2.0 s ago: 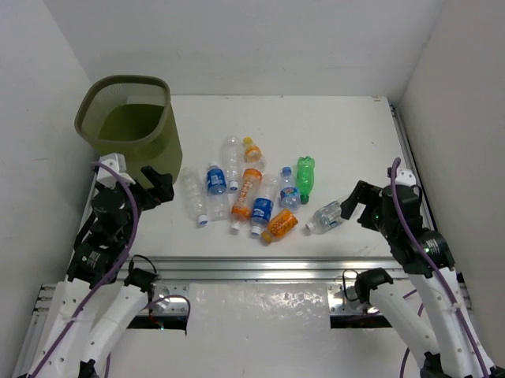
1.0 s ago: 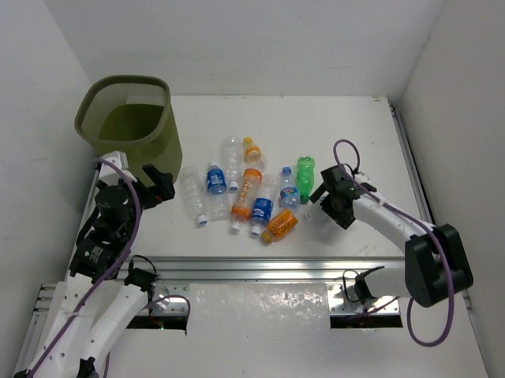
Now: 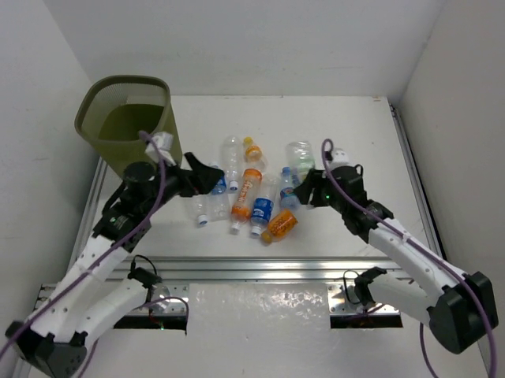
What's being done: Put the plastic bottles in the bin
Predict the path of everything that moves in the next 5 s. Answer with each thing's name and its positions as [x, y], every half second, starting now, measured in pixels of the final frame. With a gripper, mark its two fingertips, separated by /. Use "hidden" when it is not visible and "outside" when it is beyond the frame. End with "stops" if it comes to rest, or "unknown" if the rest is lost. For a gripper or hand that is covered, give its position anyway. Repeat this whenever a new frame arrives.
clear bottle with white-green label: [304, 170] [253, 169] [233, 131] [126, 102] [148, 149] [151, 153] [151, 153] [151, 153] [151, 153] hidden [150, 153]
green bottle: [305, 179] [305, 179] [305, 179] [305, 179] [305, 179] [313, 179] [304, 176] [295, 173] [286, 161] [235, 116] [112, 107]
robot's left gripper: [202, 175]/[223, 172] [245, 161]/[262, 162] [219, 114]/[234, 109] [88, 89]/[106, 71] [90, 112]/[117, 91] [157, 111]/[185, 101] [239, 133]/[259, 134] [277, 145]/[293, 152] [298, 154]/[302, 157] [183, 78]/[198, 70] [81, 107]/[103, 82]
robot's right gripper: [296, 190]/[309, 189] [252, 194]/[262, 185] [260, 180]/[284, 168] [298, 170]/[325, 171] [300, 177]/[321, 178] [306, 181]/[319, 182] [305, 168]/[316, 168] [290, 180]/[295, 175] [290, 178]/[293, 173] [299, 170]/[318, 170] [285, 194]/[306, 200]

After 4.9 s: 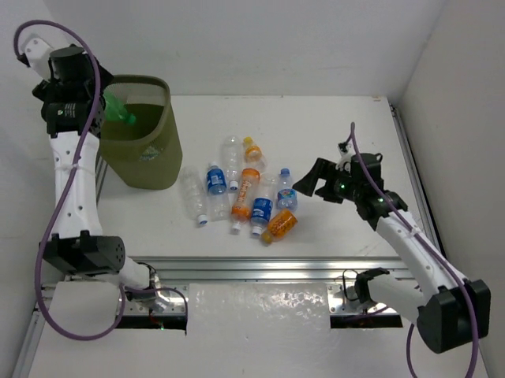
blue-capped bottle with colourful label: [287, 191] [287, 191] [288, 190] [293, 174] [288, 162] [262, 150] [113, 94] [143, 145] [145, 143] [142, 143] [141, 143]
short orange bottle: [280, 226] [280, 226] [280, 226] [280, 226] [280, 226] [280, 226] [280, 226] [280, 226] [279, 224] [284, 216] [277, 211]
robot's left gripper: [74, 100]/[93, 76] [86, 121]/[111, 97] [109, 133]/[135, 115] [174, 129]/[200, 123] [264, 156]/[282, 162] [276, 142]/[283, 144] [88, 81]/[99, 69] [97, 119]/[124, 99] [119, 127]/[148, 111] [205, 141]/[229, 139] [265, 184]/[282, 189]
robot's right gripper: [294, 186]/[313, 191] [275, 203]/[301, 208] [281, 195]/[303, 195] [302, 193]/[310, 193] [283, 182]/[288, 176] [280, 184]/[294, 172] [293, 189]/[316, 190] [272, 214]/[298, 220] [273, 219]/[293, 226] [282, 216]/[295, 213] [271, 213]/[281, 201]

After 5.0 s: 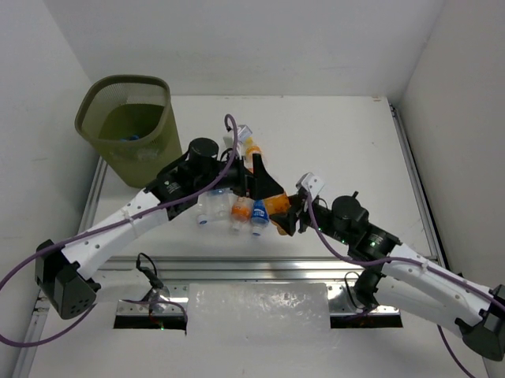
short orange bottle: [277, 211] [278, 203] [161, 122] [139, 123] [150, 143] stops
clear bottle with blue label: [264, 205] [264, 205] [264, 205] [264, 205] [273, 208] [290, 202] [283, 185] [145, 93] [118, 113] [145, 141] [150, 145]
tall bottle with orange label: [245, 199] [245, 199] [245, 199] [245, 199] [245, 199] [245, 199] [245, 199] [245, 199] [245, 199] [259, 204] [277, 204]
robot's left gripper: [265, 184]/[283, 189] [280, 196]/[291, 199] [125, 75]/[142, 61] [97, 105]/[122, 85] [123, 122]/[151, 107] [247, 164]/[268, 165] [289, 179]/[296, 181] [127, 69]/[141, 58] [79, 95]/[104, 74] [98, 117]/[125, 97] [213, 148]/[235, 146]
robot's right gripper: [271, 213]/[281, 201] [267, 210]/[282, 189] [275, 195]/[301, 180] [254, 188]/[281, 184] [271, 202]/[284, 203] [285, 198]/[293, 193] [277, 198]/[288, 184] [283, 184]/[309, 175] [251, 177]/[276, 177] [244, 200]/[266, 202] [272, 212]/[282, 209]

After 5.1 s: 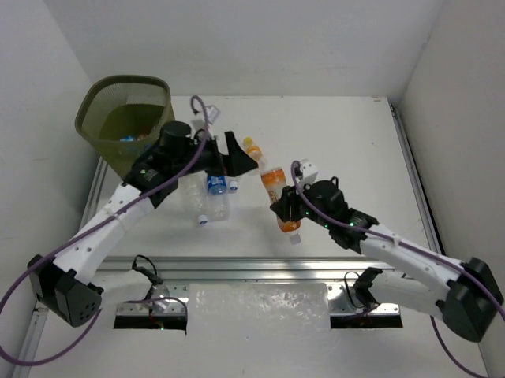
tall bottle with orange label: [281, 204] [279, 192] [184, 97] [138, 128] [137, 142] [137, 143] [137, 143] [137, 143] [137, 143] [140, 140] [140, 138]
small yellow-capped bottle: [253, 155] hidden [253, 155] [253, 155] [255, 154] [267, 165] [278, 171] [249, 159] [140, 133] [138, 142] hidden
clear unlabelled bottle: [232, 162] [232, 162] [232, 162] [232, 162] [232, 162] [232, 162] [232, 162] [232, 162] [232, 162] [236, 163] [259, 174]
robot's left gripper: [234, 162]/[255, 162] [278, 171]/[282, 172] [175, 82]/[188, 76] [76, 101]/[101, 76] [86, 100]/[113, 78] [205, 116]/[228, 112] [275, 160]/[287, 163] [244, 118]/[254, 116] [81, 86]/[105, 60] [98, 131]/[124, 109] [168, 126]/[193, 115]
robot's right gripper: [272, 205]/[281, 201] [267, 196]/[274, 188] [288, 175]/[316, 165] [269, 174]/[294, 170] [244, 153]/[263, 148] [274, 182]/[285, 178] [273, 183]/[280, 174] [277, 179]/[297, 168] [269, 184]/[292, 183] [229, 156]/[251, 156] [257, 178]/[271, 177]

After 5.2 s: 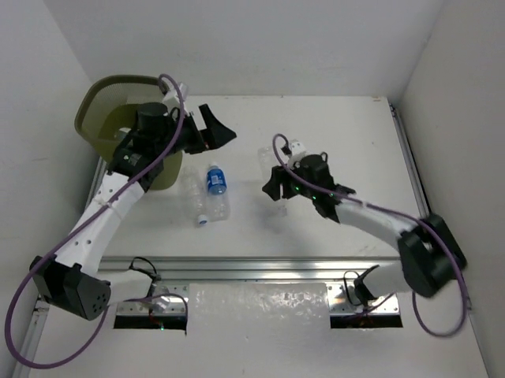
clear unlabelled bottle: [272, 180] [265, 158] [201, 124] [117, 117] [120, 124] stops
clear bottle with blue label: [217, 191] [217, 191] [217, 191] [218, 191] [235, 191] [265, 191] [223, 154] [108, 83] [127, 114] [145, 125] [156, 130]
clear unlabelled bottle: [194, 196] [194, 196] [194, 196] [194, 196] [194, 196] [194, 196] [194, 196] [194, 196] [194, 196] [230, 190] [267, 181]
robot's left gripper: [212, 139]/[234, 134] [280, 163]/[287, 164] [106, 60]/[119, 48] [92, 103]/[118, 83] [117, 121]/[144, 105] [229, 163]/[248, 161] [264, 160]/[271, 161] [65, 62]/[80, 46] [97, 105]/[122, 85] [131, 127]/[160, 117] [250, 170]/[267, 173]
robot's right gripper: [264, 187]/[277, 182] [264, 188]/[272, 176] [275, 186]/[297, 176] [223, 183]/[246, 176] [227, 195]/[236, 193] [260, 196]/[268, 189] [251, 194]/[268, 175] [258, 195]/[281, 185] [194, 187]/[215, 178] [215, 200]/[219, 198] [260, 185]/[266, 180]

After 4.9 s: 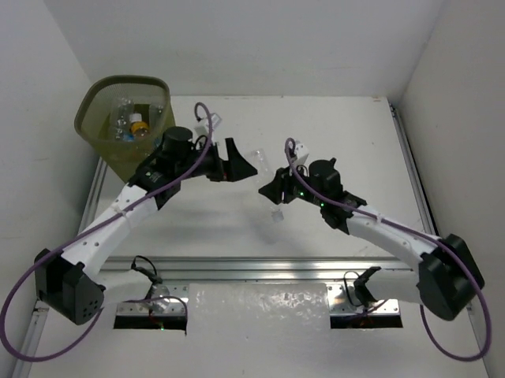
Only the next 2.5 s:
clear unlabelled bottle: [266, 183] [269, 170] [189, 101] [126, 95] [133, 100] [140, 102]
robot's left gripper: [237, 170]/[256, 170] [266, 164]/[272, 165] [171, 91]/[181, 85] [95, 97]/[121, 75] [104, 154]/[135, 139] [124, 193]/[154, 183]
robot's right gripper: [261, 188]/[268, 184] [267, 183]/[273, 176] [271, 186]/[292, 171] [272, 194]/[295, 182] [322, 181]/[353, 179] [355, 205]/[389, 204]

